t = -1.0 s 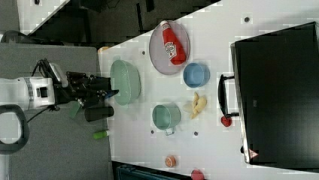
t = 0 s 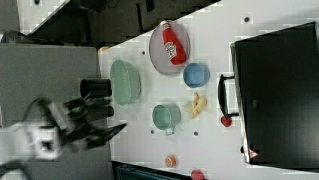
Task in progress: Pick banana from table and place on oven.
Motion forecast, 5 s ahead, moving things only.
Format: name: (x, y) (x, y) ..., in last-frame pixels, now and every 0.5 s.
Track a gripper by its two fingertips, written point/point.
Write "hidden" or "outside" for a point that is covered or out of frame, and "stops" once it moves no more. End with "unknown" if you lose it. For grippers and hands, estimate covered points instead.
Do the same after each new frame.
peeled yellow toy banana: (197, 105) (197, 105) (197, 105) (197, 105) (191, 104) (185, 103) (177, 97) (169, 88) (178, 82) (265, 99) (280, 105)
black two-finger gripper: (112, 101)/(126, 124) (135, 100)/(148, 121) (158, 99)/(170, 117) (181, 98)/(192, 114) (179, 100)/(188, 112) (177, 102)/(184, 110) (170, 98)/(176, 105) (159, 88)/(167, 97) (167, 84)/(175, 94) (250, 100)/(259, 113) (251, 102)/(262, 121)

